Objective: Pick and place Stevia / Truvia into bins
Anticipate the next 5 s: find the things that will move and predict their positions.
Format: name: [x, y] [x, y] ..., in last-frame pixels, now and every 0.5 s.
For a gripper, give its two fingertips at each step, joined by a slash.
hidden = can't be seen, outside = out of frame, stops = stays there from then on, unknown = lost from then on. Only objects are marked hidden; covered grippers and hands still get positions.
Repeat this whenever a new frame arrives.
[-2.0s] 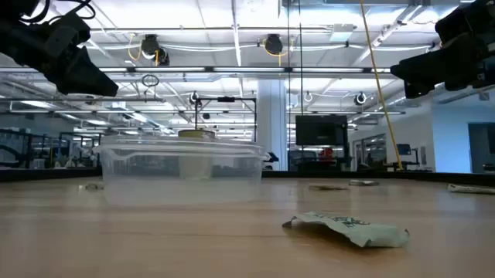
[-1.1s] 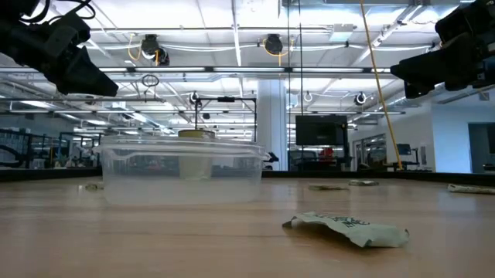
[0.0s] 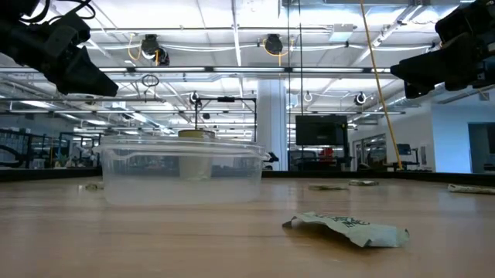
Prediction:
robot's left gripper: [115, 93]/[117, 89] [116, 93]/[117, 88] [121, 82]/[125, 74] [110, 101]/[113, 96] [111, 102]/[114, 99] [109, 119]/[110, 116] [147, 97]/[150, 90] [153, 108]/[157, 103] stops
robot's right gripper: [400, 73]/[392, 77] [400, 73]/[392, 77] [400, 73]/[392, 76] [399, 70]/[392, 75] [401, 91]/[394, 98] [382, 127]/[381, 131] [366, 139]/[367, 140] [373, 175]/[377, 174] [375, 183]/[375, 183] [358, 168]/[359, 168] [360, 180]/[366, 178]

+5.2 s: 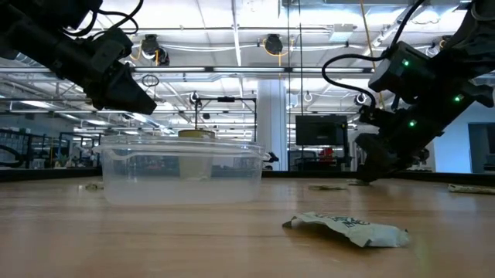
clear plastic container: [182, 170] [182, 170] [182, 170] [182, 170] [189, 170] [202, 170] stops
pale green sweetener packet: [358, 182] [324, 152] [230, 61] [209, 146] [228, 168] [229, 181] [226, 188] stops
robot's left gripper: [152, 110]/[156, 105] [151, 112]/[154, 108] [151, 111]/[155, 107] [151, 112]/[155, 108] [150, 113]/[154, 108] [142, 125]/[145, 119] [164, 141]/[170, 137] [169, 168]/[177, 167] [198, 166]/[206, 166] [200, 176]/[203, 176] [208, 138]/[208, 138]
robot's right gripper: [361, 181]/[366, 180] [320, 145]/[320, 145] [233, 62]/[233, 62] [216, 143]/[216, 143] [234, 156]/[234, 156] [223, 146]/[223, 147] [229, 49]/[230, 58] [277, 57]/[278, 62] [339, 107]/[340, 111] [348, 86]/[348, 96] [345, 75]/[345, 85]

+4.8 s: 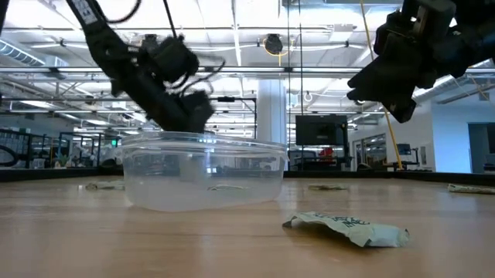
pale green sweetener packet: hidden hidden hidden hidden [210, 115] [201, 127] [204, 157] [211, 179] [213, 186] stops
robot's left gripper: [213, 158]/[213, 158] [201, 111]/[201, 111] [202, 153]/[207, 154] [209, 177]/[211, 178] [225, 132]/[225, 132] [201, 127]/[201, 127] [202, 144]/[201, 142] [213, 118]/[211, 114] [146, 108]/[147, 111] [119, 173]/[120, 176] [126, 175]/[127, 177]
robot's right gripper: [348, 83]/[347, 93] [343, 67]/[342, 78] [337, 55]/[336, 66] [346, 65]/[344, 76] [355, 75]/[353, 86] [353, 70]/[351, 82] [348, 65]/[347, 76] [350, 61]/[347, 72] [328, 34]/[326, 47] [318, 41]/[316, 53] [323, 56]/[322, 67]

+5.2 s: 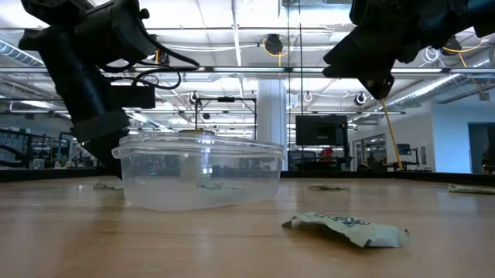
pale green sweetener packet: [112, 186] [109, 185] [108, 186] [111, 186] [124, 176] [152, 127] [176, 130] [184, 184] stops
robot's left gripper: [127, 177]/[127, 177] [124, 177]/[125, 180] [124, 176]/[124, 181] [127, 170]/[128, 173] [130, 184]/[130, 186] [181, 104]/[181, 104] [197, 128]/[197, 128] [204, 142]/[203, 138] [253, 97]/[254, 92] [254, 106]/[255, 103] [261, 120]/[264, 118]
robot's right gripper: [324, 61]/[324, 72] [325, 61]/[325, 72] [325, 61]/[324, 72] [317, 67]/[318, 77] [317, 67]/[318, 77] [316, 65]/[316, 75] [316, 65]/[316, 75] [319, 70]/[319, 80] [337, 119]/[339, 126] [382, 161]/[383, 165] [359, 145]/[361, 149]

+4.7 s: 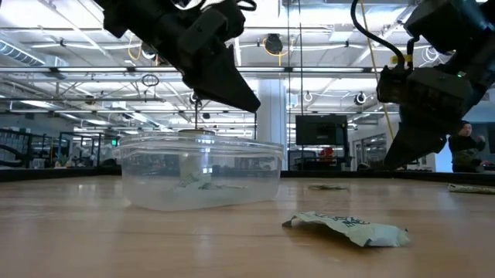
pale green sweetener packet: [328, 187] [328, 187] [328, 185] [327, 176] [315, 160] [303, 144] [293, 127] [287, 113] [285, 113] [254, 130] [173, 141]
robot's left gripper: [255, 108]/[257, 105] [267, 122]/[270, 119] [274, 112]/[278, 108] [274, 112]/[278, 108] [274, 112]/[278, 108] [273, 106]/[275, 108] [283, 94]/[286, 93] [283, 96]/[284, 95] [283, 97]/[283, 97] [263, 107]/[263, 107] [183, 120]/[182, 120]
robot's right gripper: [384, 163]/[385, 166] [346, 138]/[348, 141] [343, 175]/[343, 174] [341, 185]/[342, 182] [332, 169]/[332, 169] [317, 142]/[317, 142] [306, 107]/[306, 107] [303, 102]/[303, 102] [302, 99]/[302, 99] [304, 107]/[304, 113] [309, 121]/[309, 127]

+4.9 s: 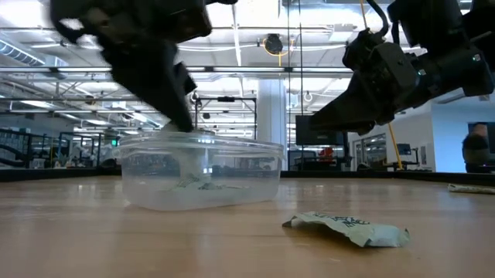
pale green sweetener packet: [176, 141] [161, 137] [151, 155] [142, 170] stops
pale green sweetener packet: [473, 189] [473, 189] [473, 189] [473, 189] [473, 189] [473, 189] [473, 189] [475, 189] [476, 189] [480, 189] [483, 189]
robot's left gripper: [192, 127]/[192, 126] [172, 119]/[170, 117] [171, 121]/[169, 120] [179, 122]/[170, 116] [216, 112]/[211, 108] [234, 111]/[233, 108] [231, 116]/[230, 114] stops
robot's right gripper: [309, 121]/[309, 126] [308, 120]/[309, 126] [309, 120]/[309, 126] [309, 120]/[309, 126] [310, 104]/[309, 110] [397, 166]/[398, 166] [435, 184]/[437, 184] [449, 188]/[451, 186] [448, 188]/[450, 186] [436, 171]/[437, 173] [455, 174]/[457, 173]

